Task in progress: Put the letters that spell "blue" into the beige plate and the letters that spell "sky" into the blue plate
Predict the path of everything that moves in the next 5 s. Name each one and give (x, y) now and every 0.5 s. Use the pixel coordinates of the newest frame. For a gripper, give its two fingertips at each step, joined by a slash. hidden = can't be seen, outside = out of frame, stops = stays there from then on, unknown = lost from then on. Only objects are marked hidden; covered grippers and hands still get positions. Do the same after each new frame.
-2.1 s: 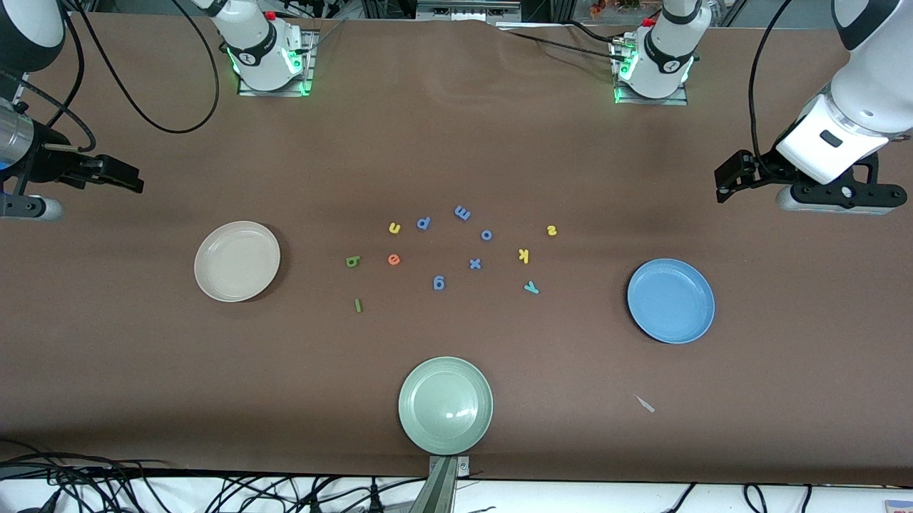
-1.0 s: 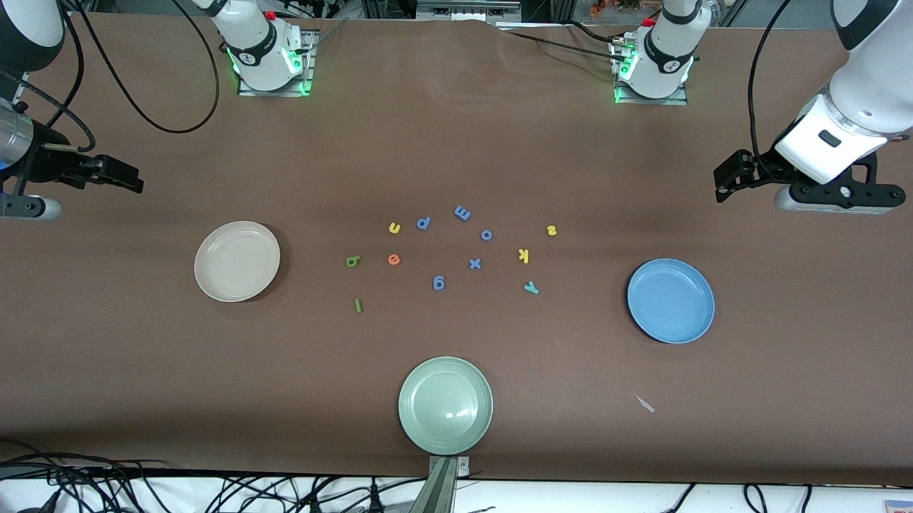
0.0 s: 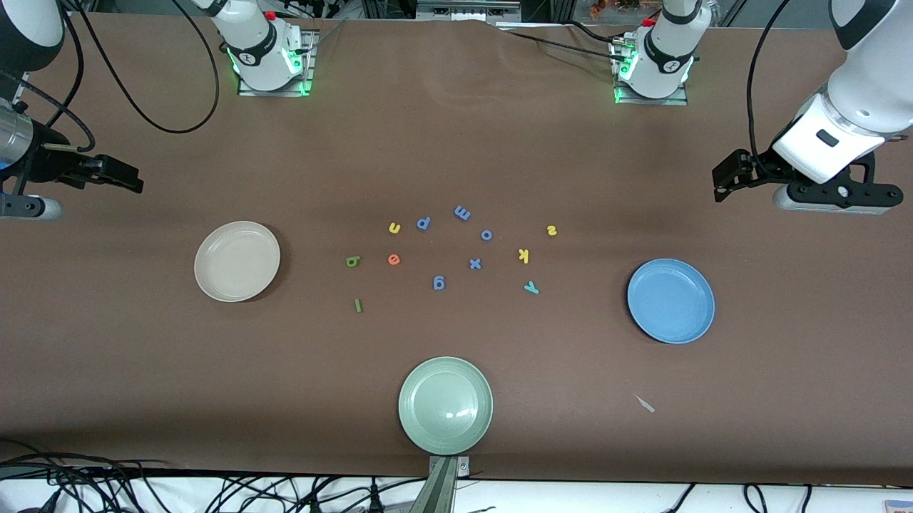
robot's left gripper: (718, 197)/(775, 200) (717, 197)/(774, 200) (717, 197)/(774, 200) (717, 197)/(774, 200) (717, 197)/(774, 200) (717, 197)/(774, 200) (717, 197)/(774, 200) (717, 196)/(774, 200) (714, 198)/(770, 201) (695, 202)/(750, 206) (615, 225)/(661, 236)
robot's right gripper: (87, 185)/(139, 188) (87, 185)/(139, 188) (87, 185)/(139, 188) (87, 185)/(139, 188) (87, 185)/(139, 188) (87, 185)/(139, 188) (87, 185)/(139, 188) (87, 185)/(139, 188) (88, 185)/(140, 188) (92, 190)/(144, 192) (169, 227)/(219, 223)

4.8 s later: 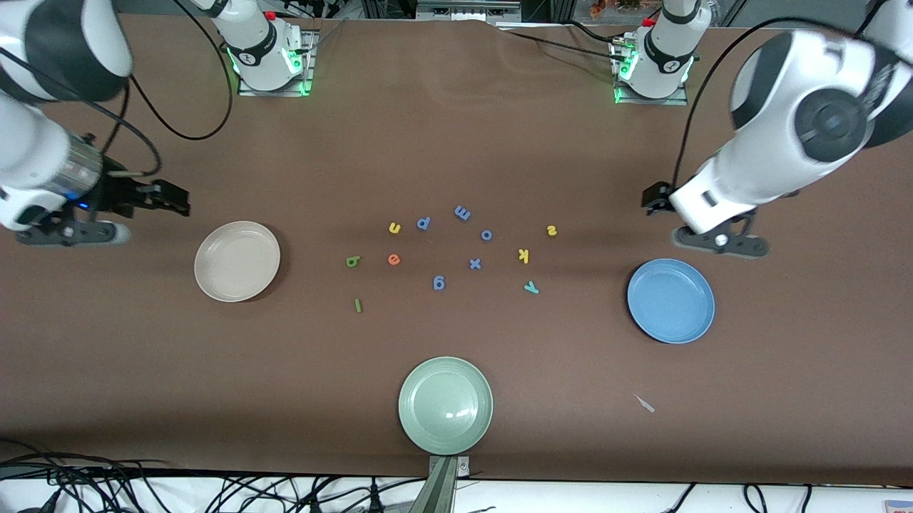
green letter l: (358, 305) (358, 305) (358, 305) (358, 305) (358, 305) (350, 305) (297, 299) (251, 276) hidden (238, 264) (238, 264)
yellow letter k: (524, 255) hidden hidden hidden hidden hidden hidden hidden (666, 299) stops
robot's left gripper: (648, 211)/(697, 220) (539, 245)/(580, 253) (500, 256)/(536, 261) (508, 252)/(540, 256) (520, 255)/(529, 257) (571, 264)/(581, 265) (660, 289)/(670, 291) (655, 296)/(676, 300) (591, 270)/(632, 277) (530, 229)/(568, 228) (533, 227)/(568, 226)
robot's right gripper: (136, 214)/(187, 212) (234, 255)/(279, 246) (291, 287)/(331, 277) (338, 299)/(374, 292) (343, 304)/(370, 299) (353, 307)/(356, 306) (295, 302)/(299, 302) (238, 265)/(242, 264) (249, 262)/(280, 260) (314, 252)/(351, 255) (337, 256)/(373, 259)

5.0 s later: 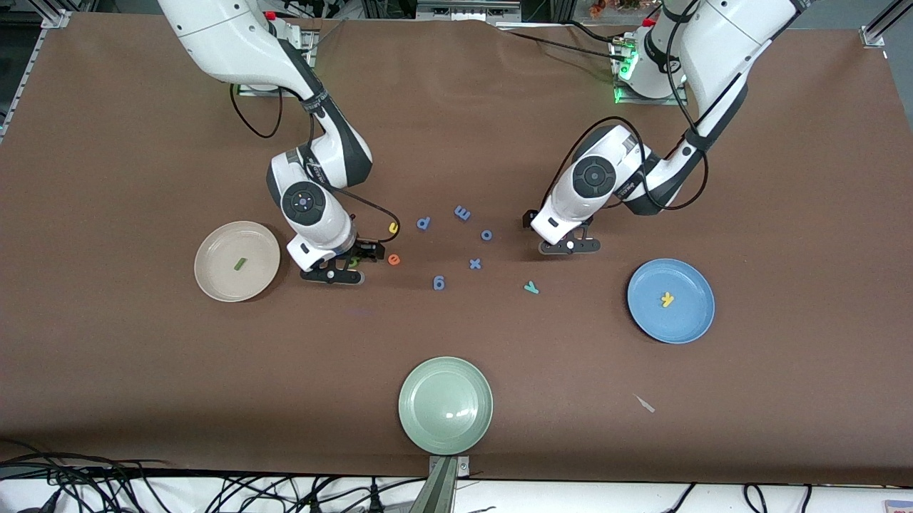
green letter b: (352, 261) (351, 261) (349, 261) (329, 261) (268, 259) (247, 255) stops
robot's left gripper: (533, 226)/(568, 225) (536, 227)/(563, 225) (541, 232)/(561, 231) (552, 237)/(561, 236) (601, 261)/(610, 261) (658, 286)/(668, 287) (645, 295)/(658, 296) (604, 293)/(643, 298) (524, 283)/(563, 278) (520, 292)/(550, 283) (522, 289)/(537, 284)
robot's right gripper: (337, 256)/(373, 259) (339, 258)/(372, 260) (349, 262)/(361, 263) (327, 266)/(340, 266) (250, 262)/(263, 260) (237, 255)/(268, 251) (309, 241)/(347, 244) (361, 226)/(396, 237) (373, 220)/(406, 231) (381, 221)/(411, 230) (389, 225)/(404, 230)

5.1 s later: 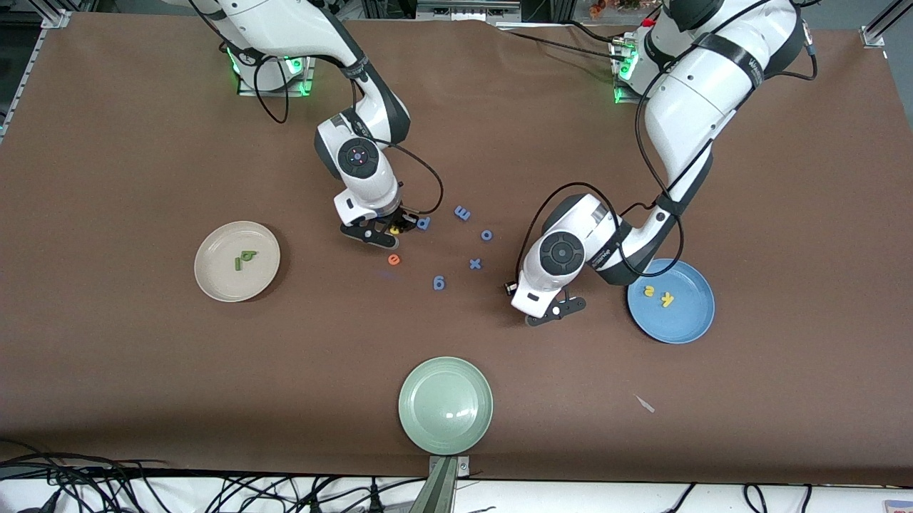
yellow letter u: (394, 228) (364, 238) (281, 248) (255, 259) (268, 264) (268, 265) (268, 265) (268, 265) (268, 265) (268, 265) hidden
robot's left gripper: (521, 288)/(535, 283) (524, 289)/(534, 285) (552, 298)/(562, 295) (645, 309)/(656, 308) (655, 306)/(669, 306) (647, 312)/(688, 313) (698, 287)/(751, 285) (733, 253)/(790, 247) (725, 216)/(775, 212) (719, 205)/(770, 202) (715, 197)/(768, 196)
robot's right gripper: (391, 227)/(401, 230) (360, 235)/(369, 238) (276, 242)/(287, 242) (229, 247)/(251, 246) (270, 252)/(310, 250) (334, 257)/(371, 262) (370, 261)/(405, 268) (380, 257)/(413, 264) (391, 261)/(403, 263) (365, 266)/(377, 268) (279, 265)/(291, 265)

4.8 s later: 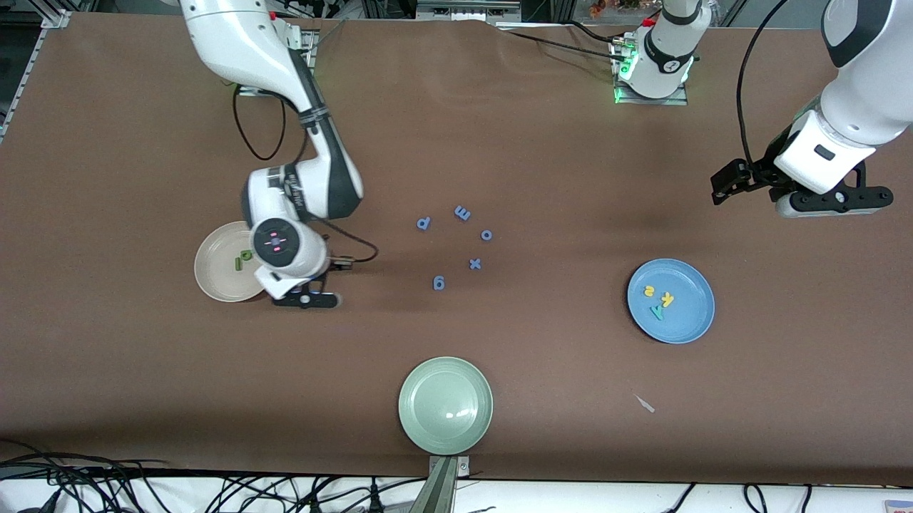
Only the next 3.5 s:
robot's right gripper: (321, 266)/(333, 267) (255, 264)/(268, 265) (234, 266)/(267, 268) (247, 259)/(289, 260) (256, 252)/(299, 251) (234, 234)/(282, 228) (142, 216)/(194, 214) (84, 196)/(137, 199)

